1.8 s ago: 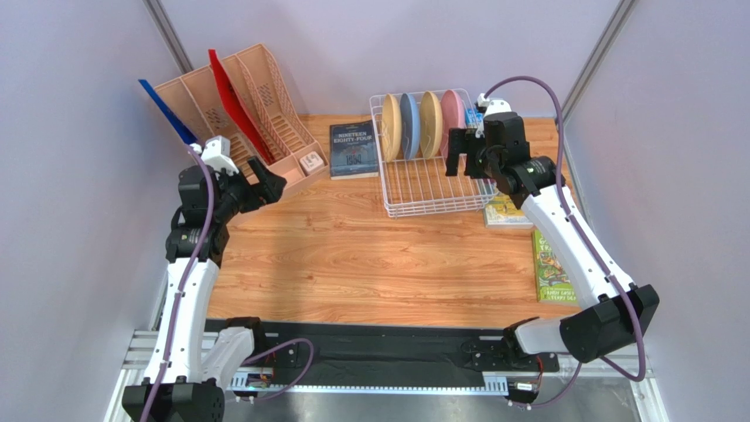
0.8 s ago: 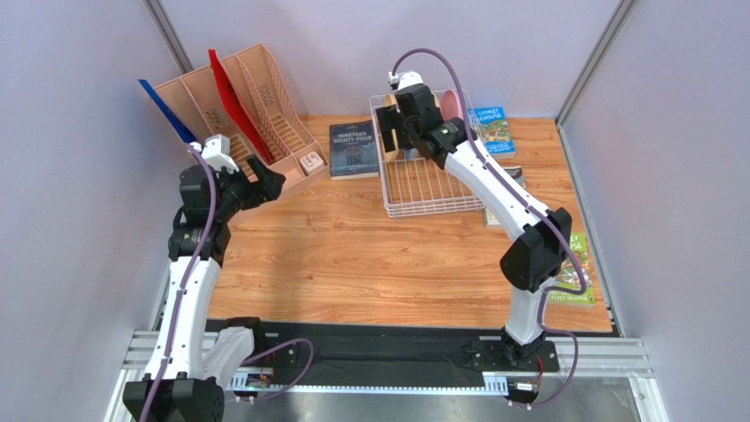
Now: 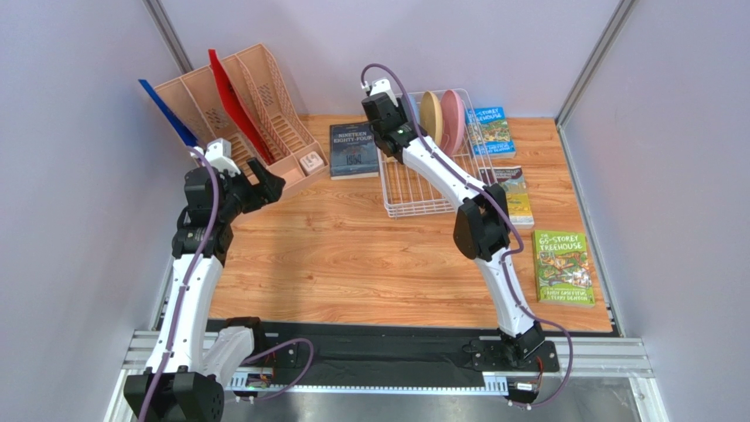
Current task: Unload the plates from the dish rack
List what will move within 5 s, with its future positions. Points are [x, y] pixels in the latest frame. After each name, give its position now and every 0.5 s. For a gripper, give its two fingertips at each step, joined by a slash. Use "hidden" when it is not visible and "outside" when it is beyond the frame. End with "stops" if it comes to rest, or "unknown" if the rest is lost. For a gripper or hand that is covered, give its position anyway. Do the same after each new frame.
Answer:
yellow plate: [390, 128] [389, 127] [402, 113] [402, 99] [377, 170] [358, 228] [346, 232] [332, 241] [324, 249] stops
yellow paperback book: [506, 196] [516, 195] stops
robot's left gripper: [256, 189]/[283, 180] [256, 192]/[283, 182] [259, 194]/[284, 183] [267, 188]/[292, 180] [293, 194]/[313, 191] [303, 220]/[321, 216] [318, 221]/[318, 221] [297, 235]/[297, 235] [282, 252]/[294, 247] [273, 252]/[293, 242] [271, 249]/[294, 238]
robot's right gripper: [395, 130]/[405, 126] [401, 120]/[401, 119] [408, 104]/[408, 104] [433, 97]/[433, 97] [405, 196]/[406, 195] [393, 217]/[393, 217] [380, 217]/[383, 216] [389, 184]/[419, 180] [401, 148]/[428, 143] [419, 137]/[421, 136] [426, 125]/[426, 125]

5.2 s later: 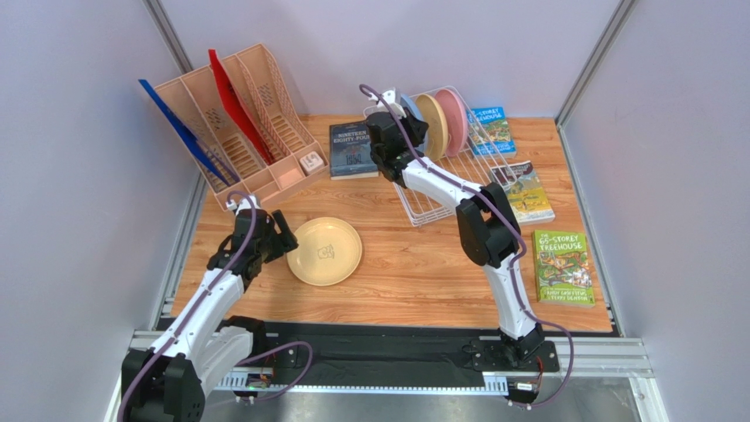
blue plate: [411, 124] [426, 96] [390, 160] [375, 204] [375, 202] [359, 209] [347, 219] [329, 236] [329, 245] stops
robot's left gripper: [269, 250]/[294, 238] [268, 239]/[297, 226] [301, 214]/[325, 209] [310, 206]/[333, 204] [300, 206]/[324, 204] [318, 210]/[333, 208] [314, 217]/[314, 217] [300, 238]/[300, 238] [286, 254]/[307, 244] [277, 249]/[306, 237] [277, 248]/[306, 237]
robot's right gripper: [428, 124]/[429, 124] [456, 106]/[456, 106] [433, 156]/[433, 156] [411, 206]/[412, 206] [414, 202]/[414, 202] [393, 208]/[394, 208] [382, 201]/[409, 199] [420, 170]/[451, 170] [431, 151]/[462, 150] [440, 129]/[456, 127] [453, 128]/[453, 128]

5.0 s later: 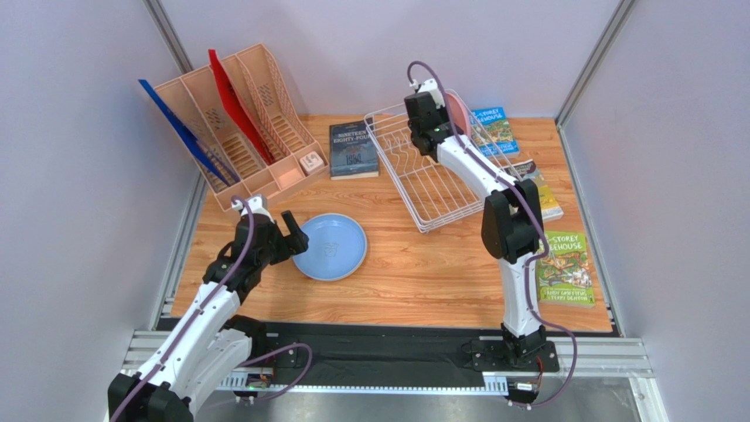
yellow plate: [434, 129] [443, 115] [425, 143] [377, 205] [358, 212] [343, 221] [329, 239] stops
pink plate: [452, 124] [452, 124] [451, 124] [450, 124] [450, 124] [450, 124] [450, 124] [450, 125] [449, 127] [453, 123] [463, 112]
robot's left gripper: [277, 248]/[306, 237] [276, 246]/[305, 236] [295, 231]/[322, 225] [314, 214]/[338, 212] [330, 213]/[330, 213] [311, 224]/[311, 224] [297, 244]/[297, 244] [282, 250]/[301, 243] [277, 247]/[300, 238] [277, 246]/[301, 237] [273, 240]/[303, 230]
robot's right gripper: [453, 128]/[453, 128] [453, 123]/[454, 123] [451, 123]/[452, 123] [411, 203]/[412, 203] [397, 211]/[398, 211] [399, 195]/[425, 192] [442, 157]/[471, 158] [450, 138]/[475, 138] [462, 127]/[476, 126] [469, 128]/[469, 128] [482, 120]/[483, 120]

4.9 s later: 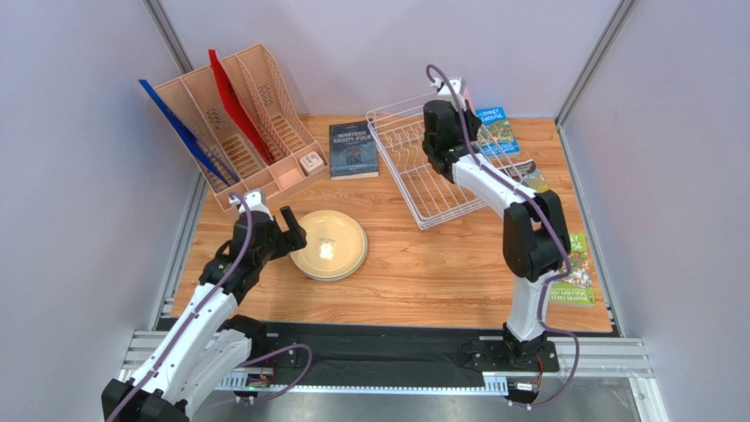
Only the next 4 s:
pink plate: [464, 116] [441, 123] [391, 191] [371, 207] [362, 216] [338, 229] [327, 236] stops
robot's left gripper: [273, 241]/[303, 231] [301, 224]/[328, 221] [325, 212]/[346, 211] [336, 212]/[343, 211] [328, 217]/[328, 217] [296, 234]/[296, 234] [286, 242]/[299, 238] [272, 217]/[304, 210] [275, 198]/[309, 196]
robot's right gripper: [480, 121]/[481, 121] [458, 153]/[458, 153] [412, 211]/[413, 212] [401, 215]/[401, 215] [389, 214]/[410, 215] [405, 209]/[429, 209] [410, 208]/[435, 208] [433, 191]/[463, 190] [462, 170]/[498, 171]

